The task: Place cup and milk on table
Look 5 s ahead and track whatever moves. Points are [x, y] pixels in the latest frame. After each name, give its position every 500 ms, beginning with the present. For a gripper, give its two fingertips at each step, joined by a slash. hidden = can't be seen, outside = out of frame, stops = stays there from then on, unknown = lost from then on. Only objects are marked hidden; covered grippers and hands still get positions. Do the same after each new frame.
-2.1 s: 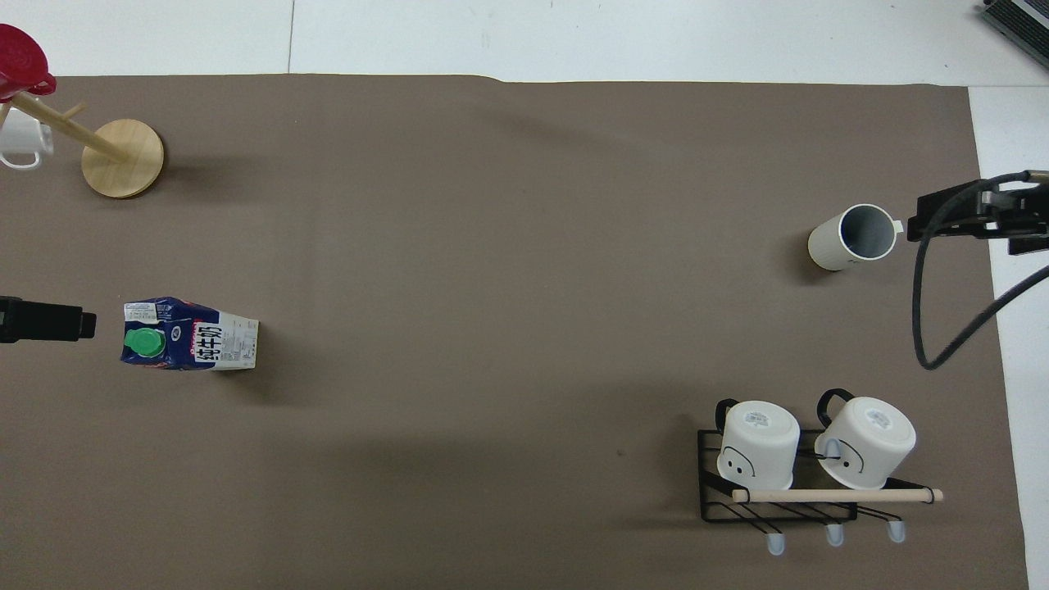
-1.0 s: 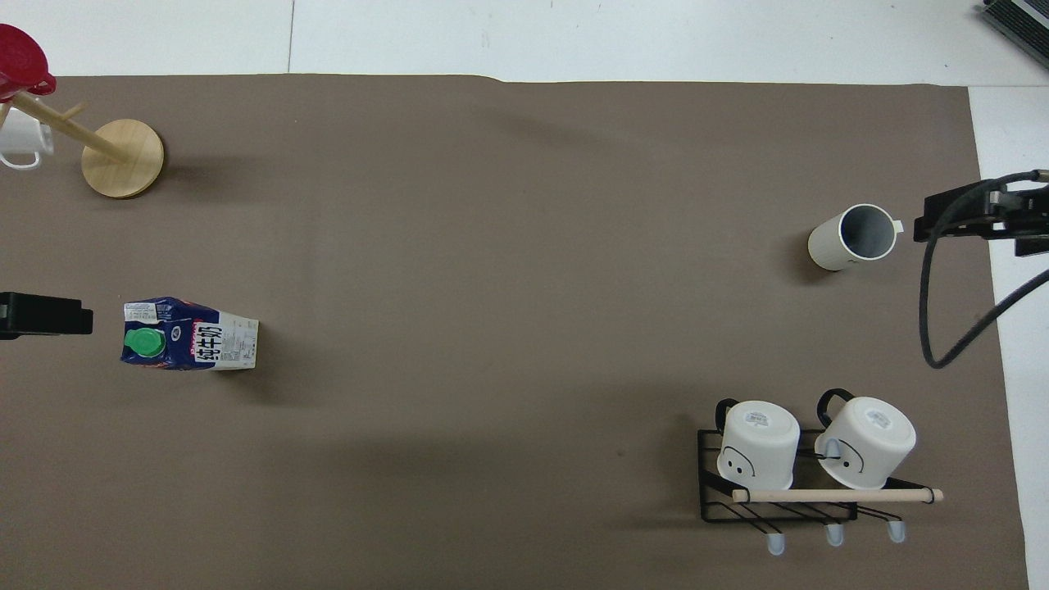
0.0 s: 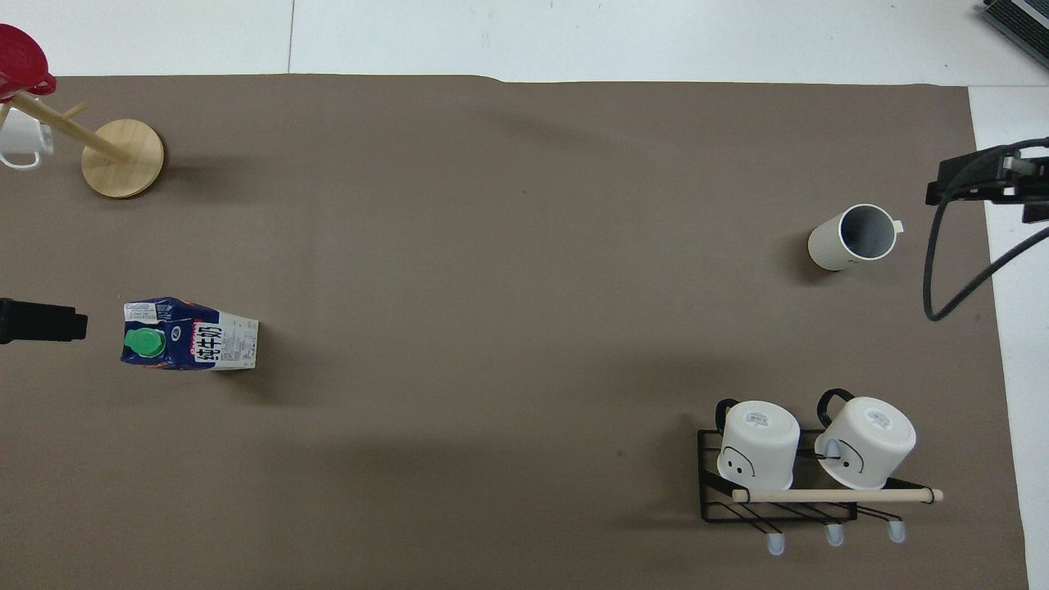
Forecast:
blue and white milk carton: [190, 336] [190, 336] [190, 336] [190, 336] [190, 336] [190, 336] [189, 336] [184, 334] [165, 329] [145, 324] [165, 321]
white cup with grey interior: [852, 238] [852, 238] [852, 238] [852, 238] [852, 238] [852, 236] [851, 230] [824, 228] [746, 241] hidden hidden
robot's left gripper: [72, 325]/outside [72, 327]/outside [104, 335]/[10, 333] [154, 329]/[73, 325] [181, 333]/[108, 325] [190, 333]/[123, 323] [183, 332]/[136, 325] [178, 331]/[141, 325] [153, 324]/[121, 319] [121, 320]/[85, 316] [149, 315]/[112, 315]
robot's right gripper: [1027, 210]/[935, 193] [957, 190]/[880, 179] [907, 221]/[841, 216] [875, 232]/[816, 228] [862, 230]/[809, 227] [855, 226]/[823, 225] [826, 229]/[823, 229] [803, 226]/[799, 225] [677, 248]/[673, 247] [556, 307]/[552, 306] [483, 338]/[480, 336]

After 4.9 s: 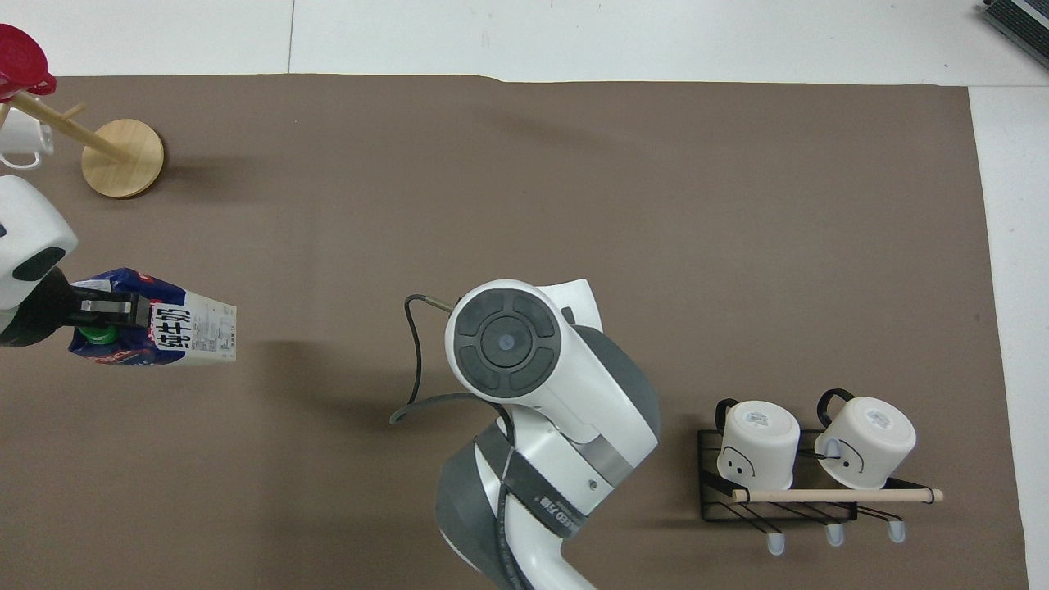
blue and white milk carton: [154, 321] [205, 320] [261, 310] [274, 311] [282, 314] [314, 329] [333, 349] [339, 348] [341, 354] stops
robot's left gripper: [140, 316]/[103, 315] [188, 312]/[152, 317] [246, 299]/[212, 309] [260, 301]/[226, 312] [260, 301]/[227, 312] [302, 319]/[268, 327] [329, 341]/[297, 346] [335, 340]/[304, 345] [337, 347]/[305, 351] stops
robot's right gripper: [505, 335]/[501, 333] [440, 326]/[436, 324] [439, 340]/[436, 338] [454, 351]/[425, 332] [509, 319]/[452, 277] [711, 292]/[638, 249] [919, 310]/[827, 280] [987, 305]/[887, 293] [1017, 302]/[913, 292] stops

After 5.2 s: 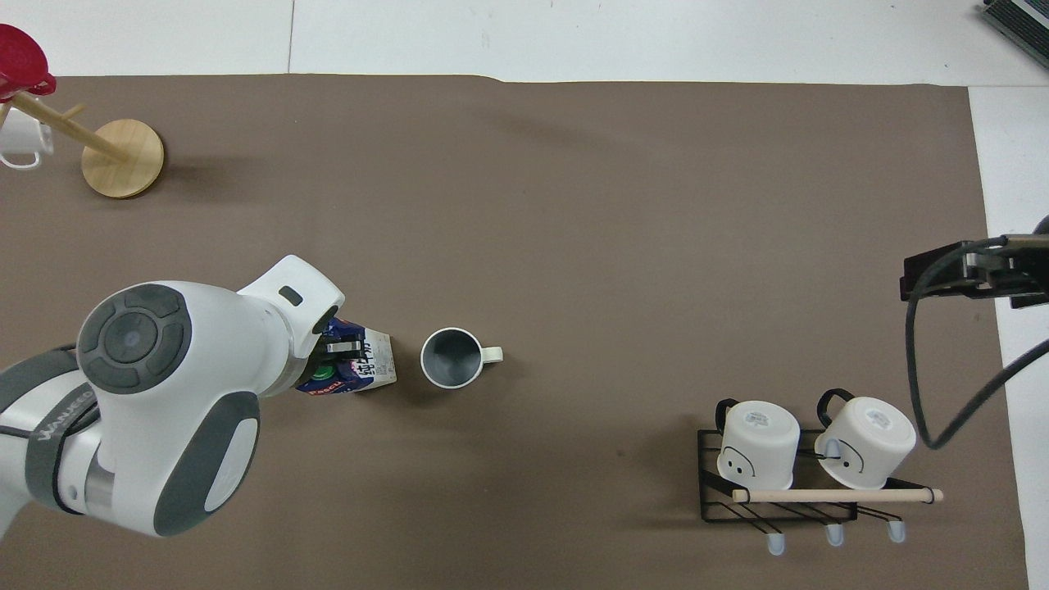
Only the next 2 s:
robot's left gripper: [343, 350]/[310, 354] [356, 348]/[294, 355] [353, 332]/[278, 340] [245, 321]/[154, 325] [186, 318]/[88, 321]

